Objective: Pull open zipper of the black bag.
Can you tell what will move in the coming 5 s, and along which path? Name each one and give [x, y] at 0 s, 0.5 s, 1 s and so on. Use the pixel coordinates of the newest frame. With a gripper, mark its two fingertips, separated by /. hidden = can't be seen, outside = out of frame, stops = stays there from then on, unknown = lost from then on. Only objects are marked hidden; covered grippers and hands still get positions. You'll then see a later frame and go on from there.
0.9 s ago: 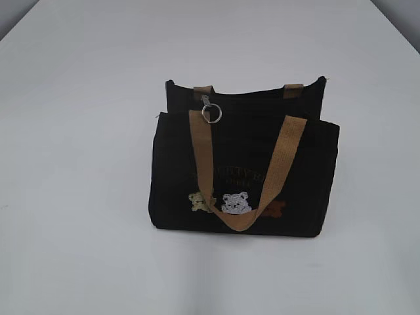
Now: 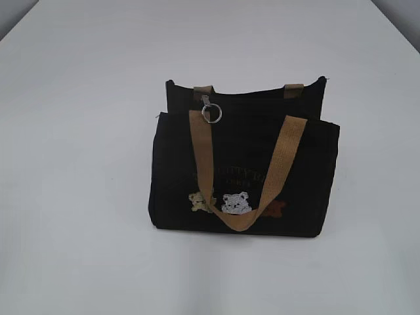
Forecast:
black tote bag with tan straps: [243, 162] [243, 162] [243, 163] [243, 163] [243, 163] [246, 164] [250, 164] stops
metal zipper pull with ring: [211, 110] [211, 111] [212, 111] [212, 112] [211, 110] [252, 111] [305, 112] [318, 112] stops
robot's left gripper: outside [62, 85]/[79, 108] [154, 132]/[164, 151] [183, 152]/[184, 155] [183, 152]/[184, 155] [192, 151]/[194, 154] [184, 152]/[186, 156] [142, 149]/[153, 154] [61, 129]/[73, 130] outside outside
robot's right gripper: outside outside outside [358, 110]/[377, 92] [218, 114]/[232, 101] [243, 111]/[243, 111] [332, 110]/[338, 111] [398, 146]/outside outside outside outside

